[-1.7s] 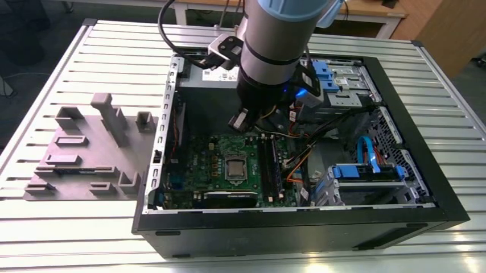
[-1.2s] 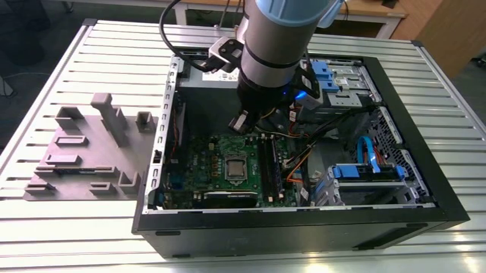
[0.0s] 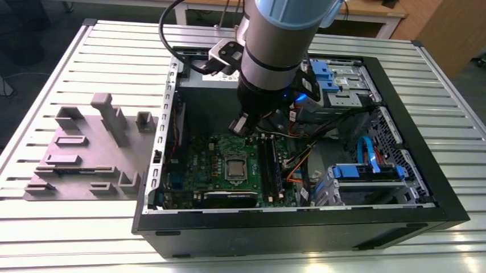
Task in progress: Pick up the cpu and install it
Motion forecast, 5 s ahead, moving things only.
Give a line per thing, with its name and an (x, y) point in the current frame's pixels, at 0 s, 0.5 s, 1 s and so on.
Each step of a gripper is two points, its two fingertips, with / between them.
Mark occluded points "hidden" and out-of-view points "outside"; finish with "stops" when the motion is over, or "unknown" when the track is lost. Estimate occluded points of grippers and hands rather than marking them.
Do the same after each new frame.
gripper: (250, 134)/(250, 134) (250, 137)/(250, 137) (250, 141)/(250, 141) (251, 145)/(251, 145) (251, 148)/(251, 148) (252, 151)/(252, 151) stops

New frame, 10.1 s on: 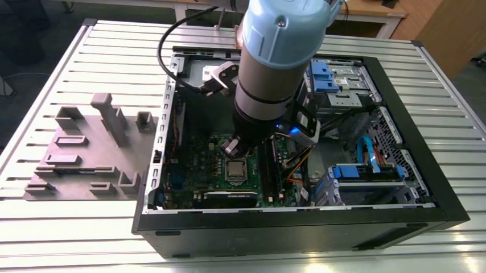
gripper: (250, 155)/(250, 155) (250, 156)/(250, 156) (251, 158)/(251, 158) (251, 160)/(251, 160) (251, 161)/(251, 161) (251, 161)/(251, 161) (251, 164)/(251, 165) (251, 166)/(251, 166) stops

